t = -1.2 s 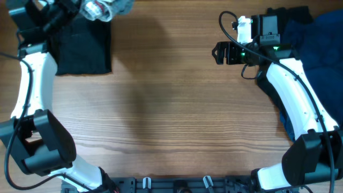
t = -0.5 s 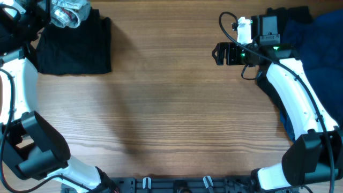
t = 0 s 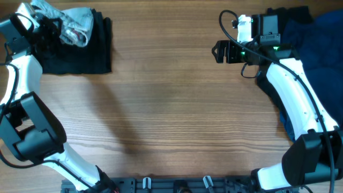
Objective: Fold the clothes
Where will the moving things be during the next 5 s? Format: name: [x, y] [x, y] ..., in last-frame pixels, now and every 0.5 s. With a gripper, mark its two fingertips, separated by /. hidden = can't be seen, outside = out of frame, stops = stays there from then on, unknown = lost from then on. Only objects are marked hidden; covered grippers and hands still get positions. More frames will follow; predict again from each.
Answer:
folded light blue jeans: [64, 23] [69, 46] [69, 47] [67, 48] stops
robot's left gripper: [58, 19]/[59, 19] [57, 73]/[67, 52] [43, 69]/[58, 50] [45, 49]/[69, 46] [45, 51]/[70, 47] [54, 29]/[85, 25] [96, 56]/[127, 57] [92, 60]/[124, 60] [92, 61]/[124, 61] [90, 54]/[123, 56] [96, 93]/[125, 98]
robot's right gripper: [213, 50]/[237, 49] [213, 50]/[237, 49] [213, 48]/[237, 47] [212, 47]/[236, 46] [212, 46]/[236, 46] [216, 33]/[241, 31] [249, 37]/[284, 34] [253, 60]/[289, 60] [236, 59]/[266, 59] [225, 71]/[250, 72] [223, 60]/[248, 60]

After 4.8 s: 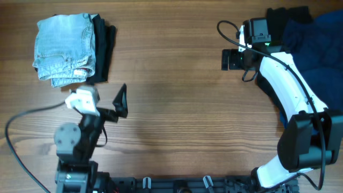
robot's left gripper: [95, 80]/[125, 86] [95, 98]/[123, 101] [88, 103]/[116, 103] stops
robot's right gripper: [223, 62]/[249, 62] [223, 60]/[249, 60] [223, 59]/[248, 60] [223, 59]/[248, 60] [223, 59]/[248, 60] [237, 44]/[270, 42] [249, 79]/[285, 72] [238, 98]/[270, 91] [233, 103]/[262, 96] stops

